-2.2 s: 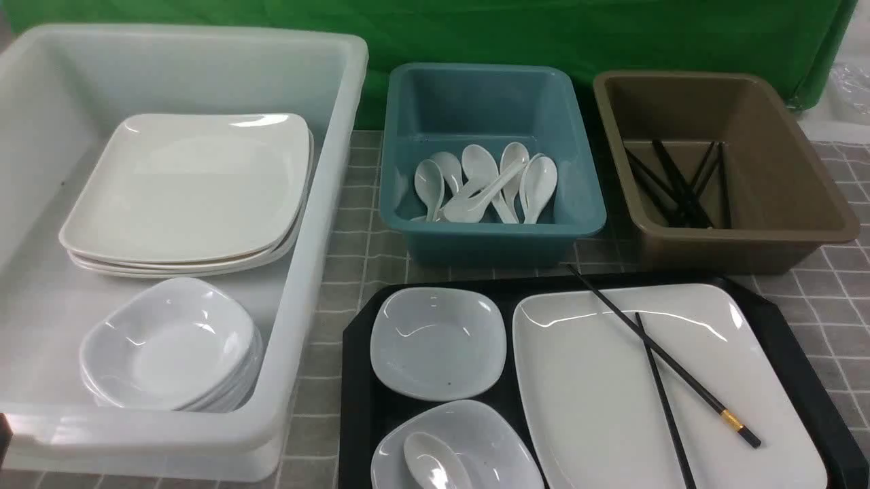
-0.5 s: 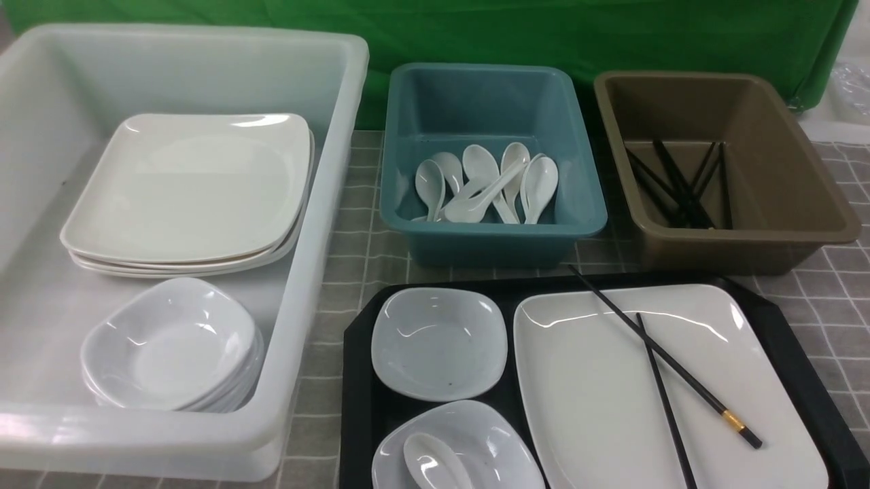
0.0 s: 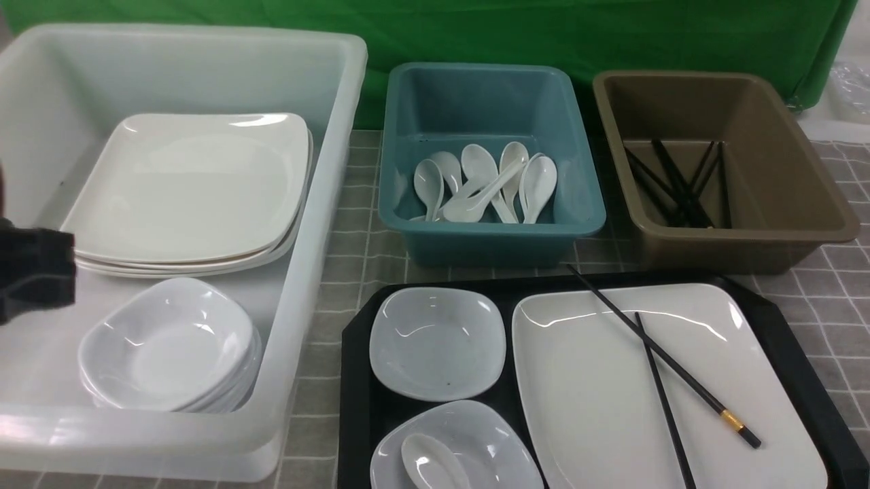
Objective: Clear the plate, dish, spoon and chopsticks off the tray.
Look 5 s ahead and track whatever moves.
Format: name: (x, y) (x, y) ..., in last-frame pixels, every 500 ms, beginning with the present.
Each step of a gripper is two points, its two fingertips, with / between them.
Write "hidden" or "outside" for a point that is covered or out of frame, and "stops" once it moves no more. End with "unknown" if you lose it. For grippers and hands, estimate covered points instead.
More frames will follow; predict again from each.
black chopstick with gold band: (665, 356) (665, 356) (665, 356) (662, 375) (672, 360) (710, 208) (738, 95) (732, 81) (684, 187) stops
black chopstick with gold band: (666, 409) (666, 409) (666, 409) (668, 419) (699, 407) (749, 289) (747, 149) (727, 107) (689, 191) stops
robot's left gripper: (60, 282)/(60, 282) (236, 356)/(237, 356) (336, 414)/(337, 414) (336, 412)/(337, 412) (356, 368)/(357, 368) (424, 176)/(425, 176) (493, 97)/(494, 98) (503, 156)/(504, 156) (470, 281)/(471, 281) (467, 404)/(467, 404) outside
robot's right gripper: outside (775, 361)/(779, 360) (634, 377)/(697, 359) (656, 402)/(670, 397) (664, 416)/(670, 413) (703, 240)/(710, 237) (723, 24)/(730, 23) (726, 37)/(732, 37) (702, 130)/(727, 130) (736, 186)/(739, 186) (800, 345)/(803, 344)

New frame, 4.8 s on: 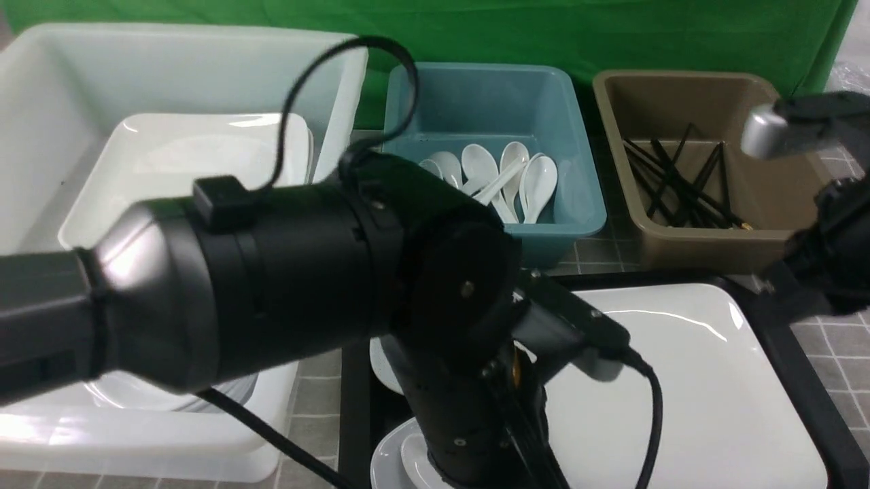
white soup spoon: (443, 474) (443, 474) (443, 474) (450, 471) hidden (474, 277) (465, 112) (464, 172) (464, 193) stops
robot's left gripper: outside (497, 463)/outside (489, 475)/outside (500, 485)/outside outside (496, 257)/(497, 258) (487, 102)/(488, 102) (458, 118)/(492, 131) (417, 367)/(417, 367) (423, 412)/(449, 436) (403, 430)/(436, 464)
robot's right gripper: (762, 308)/(765, 307) (825, 328)/(828, 327) (825, 325)/(829, 323) (821, 310)/(826, 308) (820, 311)/(826, 308) (795, 292)/(803, 289) (766, 107)/(775, 104) (754, 131)/(764, 128) (737, 181)/(746, 178) stops

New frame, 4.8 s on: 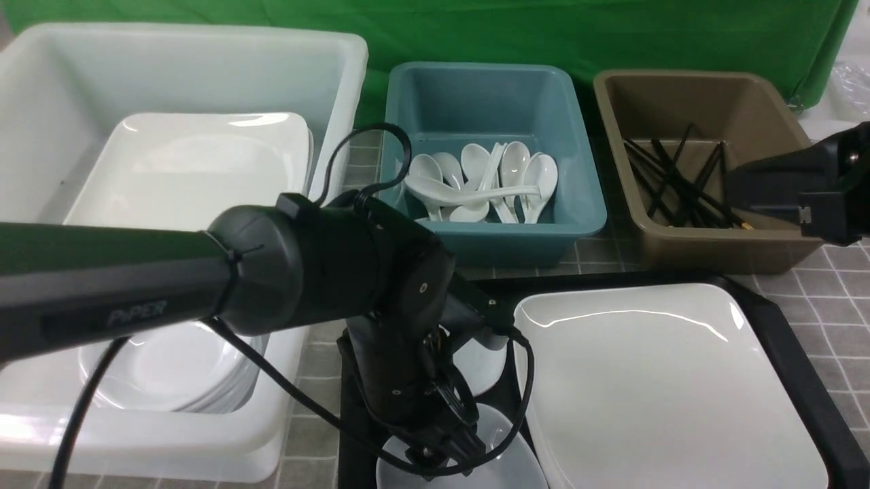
small white dish: (461, 466) (461, 466) (510, 378) (249, 295) (134, 316) (161, 340) (169, 341) stops
small white dish: (438, 344) (438, 344) (438, 344) (438, 344) (438, 344) (438, 344) (438, 344) (438, 344) (435, 327) (454, 234) (175, 265)
robot's left gripper: (403, 425)/(440, 463) (410, 444)/(428, 462) (454, 323)/(458, 325) (165, 191)/(168, 190) (70, 325)/(78, 320) outside/(0, 278) (362, 318)/(362, 318) (454, 362)/(483, 398) (460, 374)/(484, 407) (503, 235)/(506, 238) (173, 176)/(177, 177)
robot's right gripper: (735, 186)/(745, 183) (734, 186)/(746, 182) (727, 173)/(740, 169) (487, 128)/(489, 126) (295, 252)/(297, 249) (294, 234)/(296, 231) (624, 172)/(627, 170) (710, 228)/(713, 226) (745, 215)/(748, 212) (726, 104)/(729, 103) (439, 119)/(441, 117)

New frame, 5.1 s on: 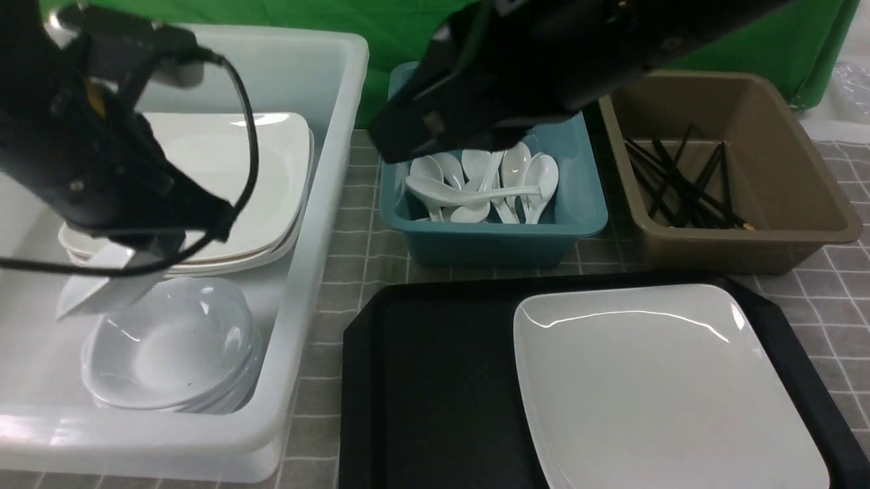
small white dish: (120, 272) (146, 309) (167, 340) stops
large white square plate: (661, 397) (661, 397) (661, 397) (661, 397) (661, 397) (667, 404) (632, 313) (485, 247) (312, 195) (170, 151) (184, 171)
robot's left gripper: (170, 231)/(174, 232) (181, 279)/(222, 292) (231, 220)/(287, 228) (504, 272)/(507, 273) (506, 320)/(550, 326) (533, 333)/(547, 334) (542, 213)/(545, 213) outside outside (50, 169)/(55, 160) (3, 194)/(57, 158)
robot's right gripper: (388, 137)/(390, 135) (363, 161)/(365, 159) (547, 85)/(550, 82) (854, 229)/(858, 226) outside outside outside (726, 146)/(729, 145) (429, 79)/(433, 77) (403, 68)/(406, 66) (404, 74)/(408, 71)

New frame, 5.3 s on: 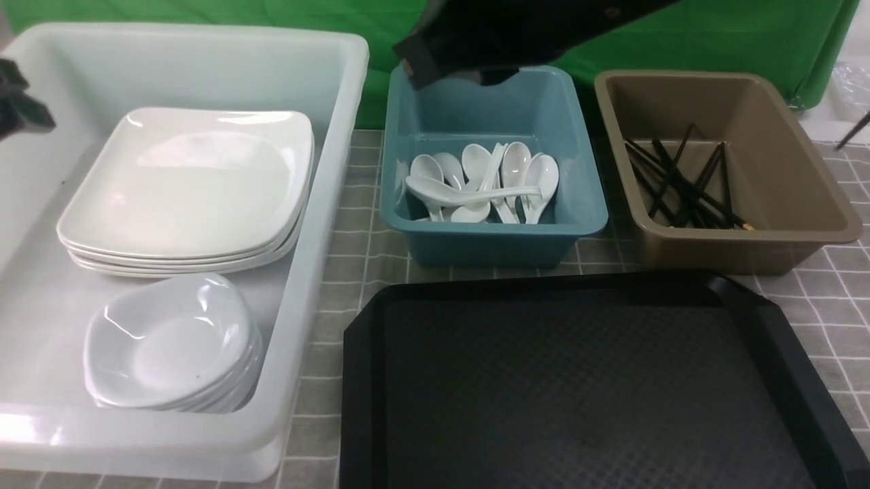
robot's left gripper: (2, 132)/(50, 107) (291, 99)/(291, 99) (170, 222)/(170, 222) (48, 282)/(49, 282) (51, 283)/(51, 283) (6, 381)/(7, 381) (4, 427)/(5, 427) stops
robot's right gripper: (416, 53)/(420, 50) outside outside outside outside outside outside outside outside outside outside

